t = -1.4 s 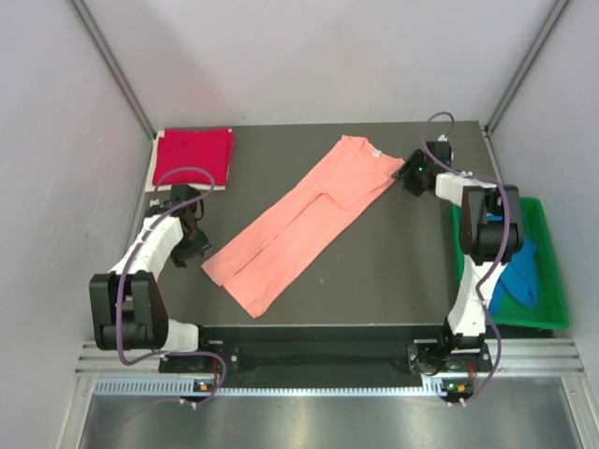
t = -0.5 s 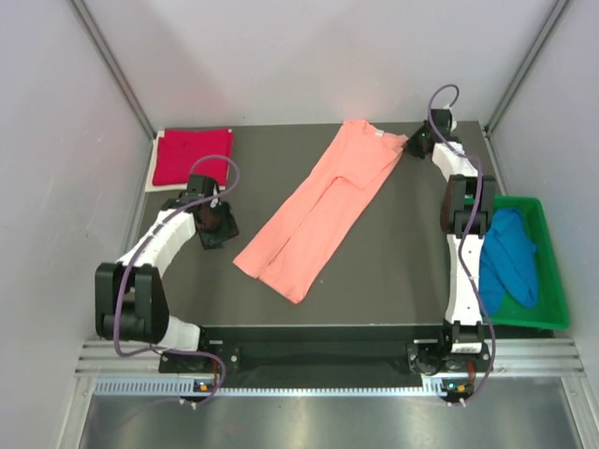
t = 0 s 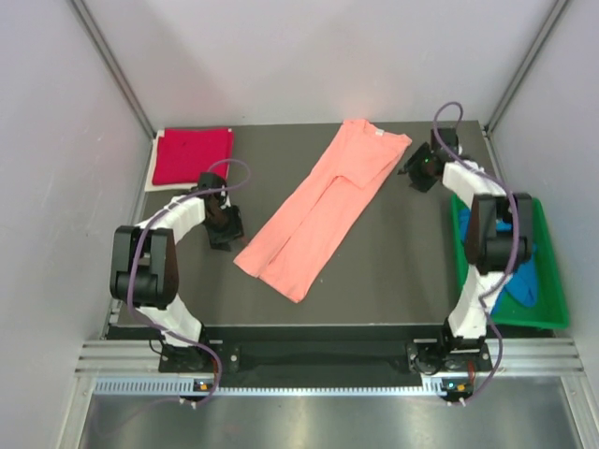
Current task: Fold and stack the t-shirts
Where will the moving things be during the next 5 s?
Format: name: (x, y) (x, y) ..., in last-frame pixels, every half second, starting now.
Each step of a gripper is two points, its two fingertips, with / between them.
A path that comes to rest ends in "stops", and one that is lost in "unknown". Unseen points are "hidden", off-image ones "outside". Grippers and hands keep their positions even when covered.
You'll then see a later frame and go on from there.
salmon pink t-shirt: (324, 208) (324, 208) (324, 208) (324, 208) (336, 221) (348, 234) (351, 238) (352, 239) (354, 239) (354, 228) (354, 216)
robot's left gripper: (231, 250)/(246, 244) (236, 253)/(249, 248) (234, 252)/(247, 248) (232, 248)/(245, 243) (240, 245)/(249, 242) (264, 281)/(275, 278) (290, 308)/(304, 306) (294, 326)/(307, 325) (302, 328)/(302, 328) (306, 329)/(306, 329) (316, 282)/(316, 282)
robot's right gripper: (398, 174)/(408, 184) (324, 261)/(335, 267) (299, 284)/(311, 289) (296, 291)/(307, 296) (309, 295)/(309, 295) (368, 325)/(368, 325) (385, 330)/(385, 330) (387, 331)/(387, 331) (387, 331)/(387, 331) (389, 331)/(389, 331) (389, 287)/(389, 287)

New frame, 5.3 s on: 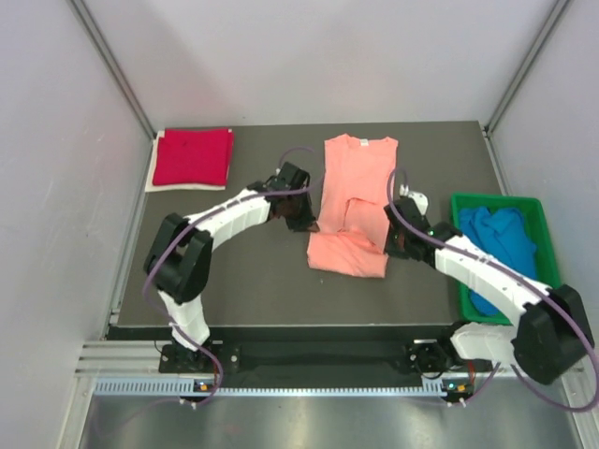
robot's left gripper: (318, 230)/(318, 230) (320, 206)/(320, 206) (323, 194)/(323, 194) (322, 193)/(322, 193) (312, 180)/(322, 173) (303, 218)/(312, 214) (308, 234)/(317, 231) (314, 243)/(314, 243) (307, 270)/(312, 269) (294, 227)/(304, 223) (306, 214)/(315, 211)
robot's right gripper: (390, 248)/(390, 248) (392, 220)/(392, 220) (390, 202)/(390, 202) (393, 201)/(393, 201) (391, 187)/(399, 188) (385, 217)/(397, 219) (381, 249)/(391, 252) (386, 254)/(386, 254) (390, 273)/(392, 274) (387, 230)/(399, 233) (379, 218)/(392, 216)

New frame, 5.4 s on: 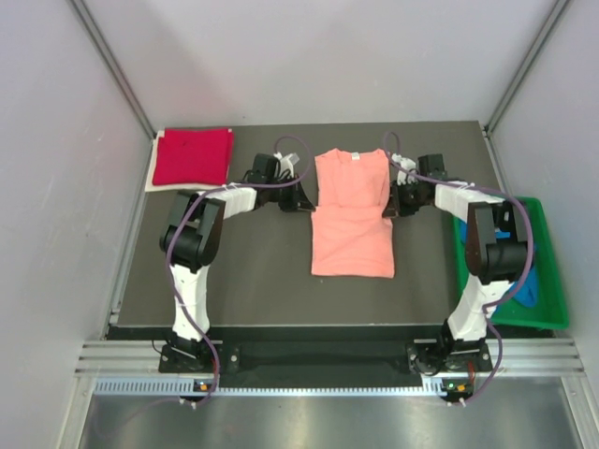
robot's left gripper: (315, 209)/(315, 209) (318, 202)/(318, 202) (314, 198)/(319, 196) (309, 218)/(318, 217) (317, 252)/(320, 253) (312, 256)/(320, 256) (305, 260)/(316, 257) (306, 271)/(316, 265) (308, 269)/(315, 265) (314, 268)/(314, 268) (305, 272)/(314, 267)
robot's right gripper: (384, 215)/(384, 215) (388, 213)/(388, 213) (393, 215)/(403, 216) (394, 225)/(404, 227) (388, 237)/(393, 239) (390, 236)/(402, 241) (398, 261)/(412, 275) (387, 266)/(400, 283) (389, 262)/(397, 274) (396, 273)/(396, 273) (393, 264)/(403, 277)

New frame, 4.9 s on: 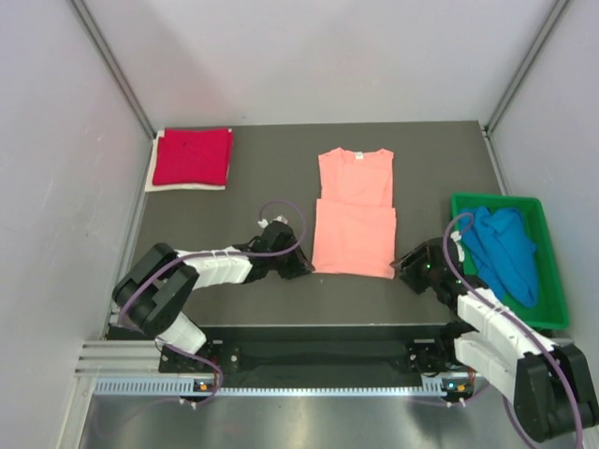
salmon pink t-shirt: (355, 212) (355, 212) (355, 214) (357, 218) (358, 217) (357, 207) (356, 195) (355, 187) (353, 181) stops
robot's left gripper: (309, 271)/(314, 269) (311, 271)/(319, 266) (316, 270)/(316, 270) (323, 281)/(323, 281) (321, 278)/(321, 278) (320, 225)/(320, 225) (318, 164)/(318, 164) (323, 155)/(323, 155) (309, 154)/(317, 149) (303, 182)/(316, 178) (313, 202)/(322, 200)
robot's right gripper: (393, 264)/(402, 275) (389, 266)/(398, 280) (393, 273)/(393, 273) (402, 279)/(402, 279) (407, 272)/(407, 272) (404, 230)/(404, 230) (397, 168)/(397, 168) (391, 158)/(391, 158) (381, 145)/(386, 150) (391, 168)/(403, 173) (384, 197)/(394, 201)

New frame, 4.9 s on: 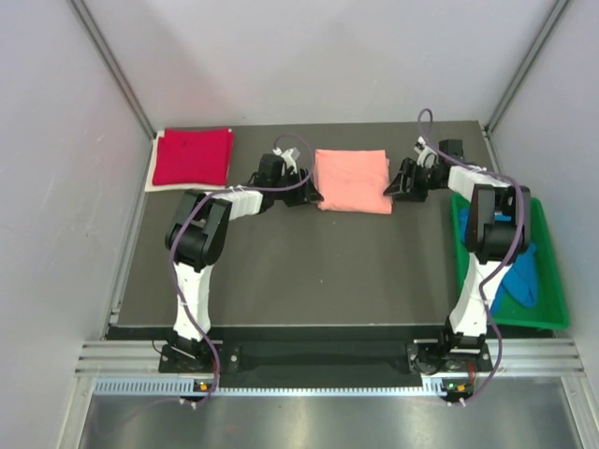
salmon pink t-shirt: (353, 181) (354, 183) (351, 200) (348, 211) (348, 211) (348, 210) (348, 210) (348, 210) (348, 210) (348, 210) (322, 202)
robot's left gripper: (312, 201)/(323, 199) (318, 202)/(318, 202) (309, 224)/(309, 224) (292, 221)/(302, 218) (305, 228)/(313, 225) (312, 227)/(312, 227) (297, 205)/(311, 199) (303, 200)/(316, 195) (312, 195)/(323, 192) (319, 193)/(319, 193) (291, 182)/(291, 182)
robot's right gripper: (384, 194)/(395, 198) (387, 211)/(387, 211) (385, 239)/(385, 239) (383, 223)/(398, 229) (379, 185)/(393, 188) (383, 184)/(383, 184) (379, 175)/(392, 182) (379, 187)/(398, 195) (380, 191)/(400, 199) stops

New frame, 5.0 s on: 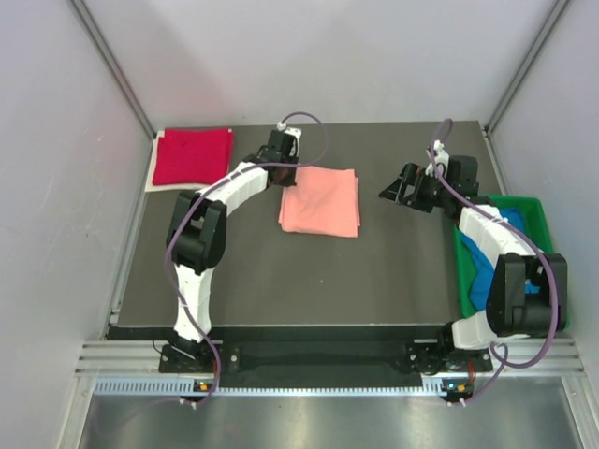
salmon pink t-shirt: (320, 201) (269, 180) (222, 163) (200, 147) (204, 134) (243, 137) (210, 159) (210, 156) (202, 155) (195, 155) (191, 156)
robot's left gripper: (288, 181)/(288, 181) (246, 153)/(246, 153) (205, 127)/(205, 127) (170, 112)/(170, 112) (179, 103)/(179, 103) (231, 97)/(231, 97) (199, 124)/(199, 124) (187, 121)/(187, 121) (175, 123)/(175, 123) (165, 122)/(165, 122) (157, 122)/(167, 127)

